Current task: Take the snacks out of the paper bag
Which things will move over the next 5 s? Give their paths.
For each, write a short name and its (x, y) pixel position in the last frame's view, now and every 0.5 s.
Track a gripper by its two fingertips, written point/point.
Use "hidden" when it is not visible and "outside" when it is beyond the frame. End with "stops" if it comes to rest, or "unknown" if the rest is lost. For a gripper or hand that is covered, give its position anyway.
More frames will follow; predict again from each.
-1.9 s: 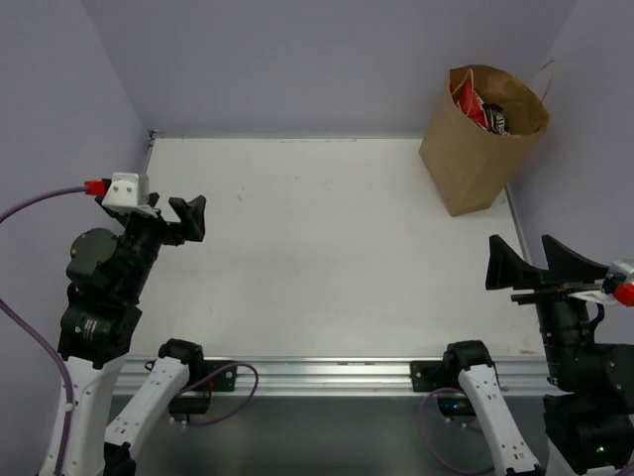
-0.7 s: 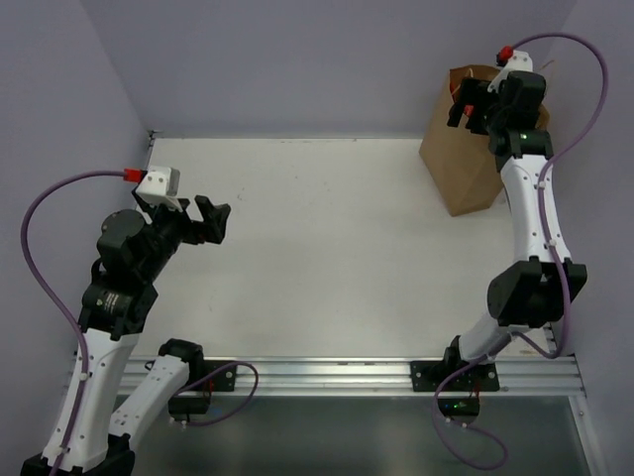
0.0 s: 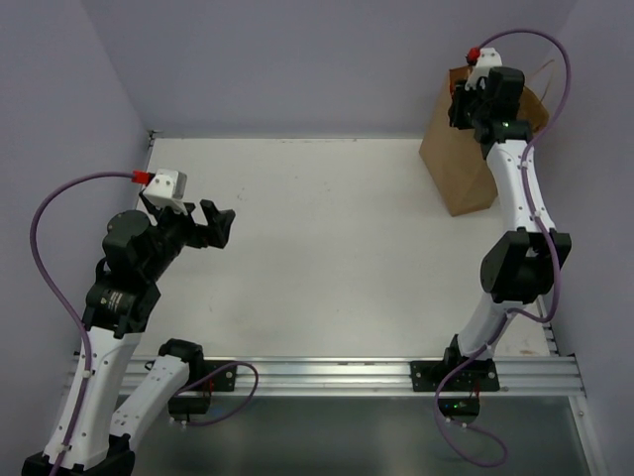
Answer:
brown paper bag: (479, 139) (451, 162) (411, 196) (401, 204) (401, 204) (401, 206) (398, 212) (396, 219) stops
purple M&M's packet 1: hidden hidden hidden (418, 192) (418, 192) (416, 196) (411, 206) (408, 215) (409, 218) (407, 217) (340, 168)
purple M&M's packet 2: hidden hidden hidden (411, 197) (411, 197) (410, 201) (405, 210) (402, 219) (403, 222) (404, 222) (406, 216)
purple M&M's packet 4: hidden hidden hidden (394, 203) (394, 203) (389, 208) (380, 221) (377, 233) stops
red and white chip bag: hidden (426, 121) (391, 166) (381, 178) (381, 178) (381, 181) (379, 192) (379, 204) stops
robot's left gripper: (196, 206)/(234, 213) (192, 204)/(231, 212) (188, 203)/(227, 211) (192, 204)/(231, 212) (204, 205)/(240, 215) (213, 206)/(243, 216) (261, 182)/(290, 193) (370, 184)/(402, 196) (383, 188)/(405, 195) (400, 196)/(403, 196) (346, 152)/(346, 152)
robot's right gripper: (450, 109)/(458, 108) (429, 135)/(429, 135) (375, 202)/(380, 199) (414, 181)/(452, 166) (433, 154)/(467, 151) (438, 162)/(438, 161) (433, 173)/(433, 173) (435, 176)/(435, 176) (433, 177)/(433, 177) (433, 178)/(433, 178) (439, 179)/(439, 179)

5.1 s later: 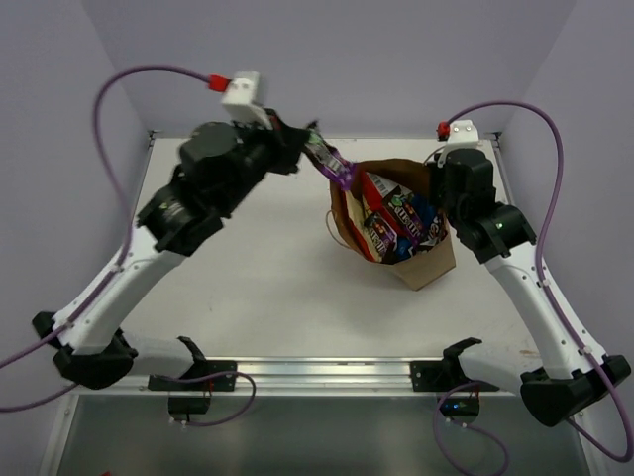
purple M&M's packet 1: (329, 161) (248, 160) (242, 191) hidden (241, 197) stops
purple M&M's packet 2: (406, 215) (406, 215) (406, 215) (406, 215) (408, 218) (409, 219) (393, 207) (293, 139) (318, 175) (307, 196) hidden
robot's left gripper: (310, 134)/(310, 134) (240, 137)/(240, 137) (215, 175)/(240, 164) (311, 150)/(341, 157) (370, 189)/(398, 199) (390, 201)/(401, 204) (392, 198)/(392, 198) (272, 125)/(272, 125) (317, 164)/(317, 164) (279, 179)/(309, 180) (358, 162)/(391, 180)

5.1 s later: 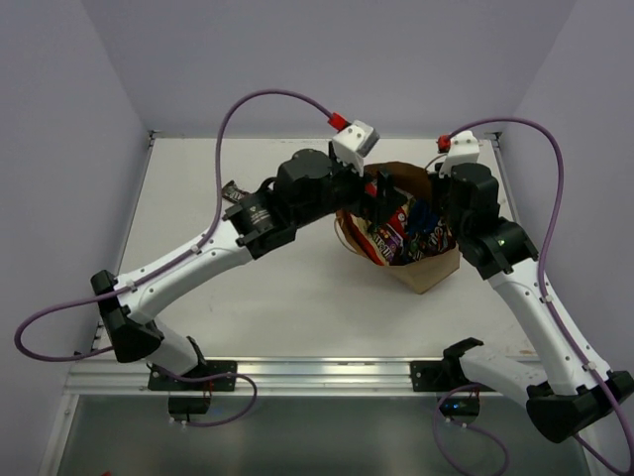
brown paper bag: (399, 223) (400, 224) (400, 225) (400, 226) (400, 226) (400, 226) (401, 234) (406, 241) stops
purple M&M's packet 3: (422, 245) (422, 245) (405, 233) (267, 151) (285, 220) (266, 257) (266, 257) hidden hidden hidden hidden
purple M&M's packet 4: (385, 238) hidden (389, 245) (388, 241) (388, 240) (389, 240) (391, 254) (400, 263) (399, 263) (398, 261) (393, 257)
blue Doritos bag: (424, 233) (425, 233) (428, 235) (428, 237) (428, 237) (428, 237) (430, 246) (434, 254) stops
red and white chip bag: (387, 206) (387, 206) (390, 208) (390, 208) (390, 208) (390, 208) (390, 220) (398, 229) stops
robot's left gripper: (373, 178)/(405, 198) (398, 229)/(420, 246) (395, 216)/(395, 216) (242, 141)/(242, 141) (279, 220)/(279, 220) (249, 217)/(281, 215) (338, 178)/(372, 188) (374, 237)/(403, 253) (376, 239)/(399, 253) (384, 239)/(395, 246) (390, 240)/(390, 240)

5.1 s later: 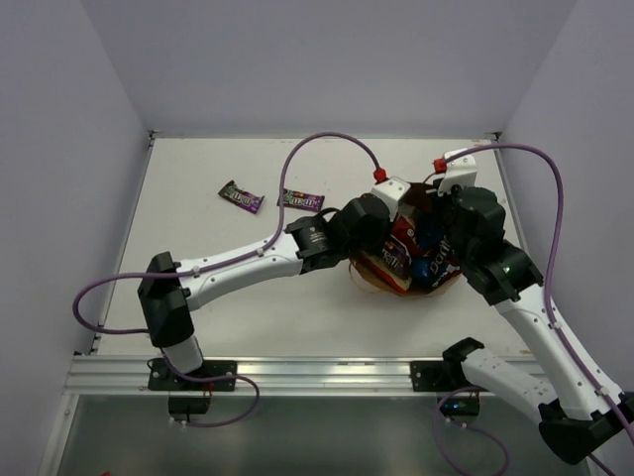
purple M&M's packet 4: (391, 255) (290, 163) (231, 222) hidden hidden (224, 249) stops
blue Doritos bag: (434, 252) (433, 253) (433, 252) (433, 252) (432, 253) (427, 256) (425, 258) (417, 244) (328, 198) (241, 165) (229, 169)
red and white chip bag: (398, 229) (397, 226) (397, 226) (398, 226) (398, 228) (398, 237) (398, 239) (394, 234) (396, 221) (401, 215) (402, 215)
robot's left gripper: (387, 234)/(387, 234) (285, 150)/(285, 150) (209, 225)/(209, 225) (246, 196)/(276, 190) (371, 208)/(403, 218) (404, 210)/(431, 221) (414, 220)/(436, 231) (420, 222)/(420, 222) (338, 162)/(338, 162) (212, 137)/(212, 137) (211, 126)/(211, 126)

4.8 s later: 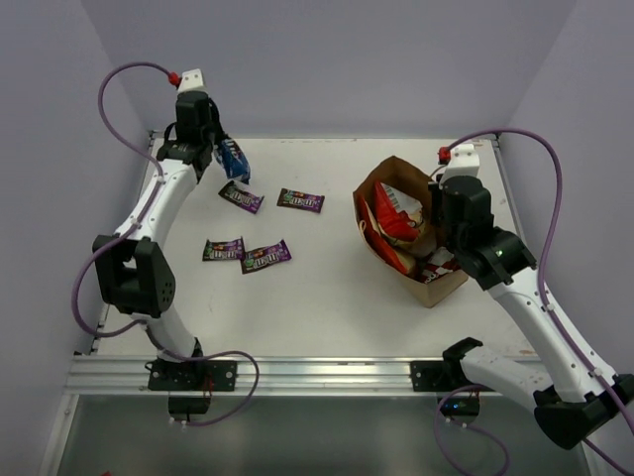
brown paper bag: (411, 232) (412, 230) (411, 230) (405, 236) (411, 247) (411, 248) (409, 248) (409, 247) stops
purple M&M's packet 1: (241, 197) (242, 201) (234, 213) stops
blue Doritos bag: (231, 159) (226, 192) (204, 206) hidden (204, 206) stops
red Doritos bag: (440, 264) (440, 264) (439, 265) (436, 268) (442, 271) (443, 272) (440, 271) (439, 270) (439, 272) (436, 269) (424, 254)
red and white chip bag: (401, 215) (402, 213) (400, 215) (393, 224) (403, 236) (403, 236) (396, 234) (389, 232) (392, 229) (393, 228) (399, 227)
robot's left gripper: (212, 125)/(212, 125) (202, 207)/(213, 201) (156, 195)/(180, 179) (275, 158)/(307, 161) (386, 221)/(420, 238) (391, 232)/(423, 256) (404, 240)/(435, 252) (431, 253)/(460, 261) (453, 250)/(461, 252) (434, 251)/(434, 251) (417, 238)/(417, 238)

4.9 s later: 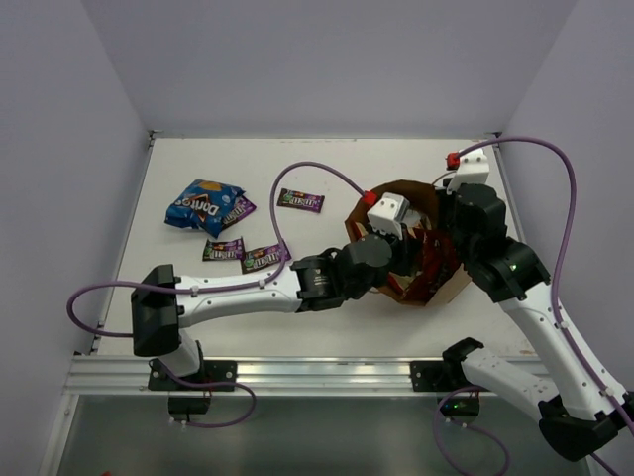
brown paper bag: (410, 243) (410, 237) (417, 233) (416, 230) (416, 230) (415, 232) (413, 237) stops
red Doritos bag: (430, 261) (375, 198) (317, 185) (281, 206) (281, 218) (276, 219) (271, 216) stops
red and white chip bag: (398, 227) (401, 226) (407, 212) (411, 207) (411, 208) (409, 211) (404, 221) (402, 230) (404, 232) (399, 230) (402, 224)
robot's left gripper: (419, 241)/(419, 241) (335, 161)/(335, 161) (269, 139)/(269, 139) (277, 180)/(277, 180) (267, 216)/(267, 216) (254, 202)/(268, 201) (320, 147)/(359, 153) (390, 221)/(427, 236) (373, 224)/(412, 231) (368, 217)/(403, 216) (393, 212)/(393, 212)

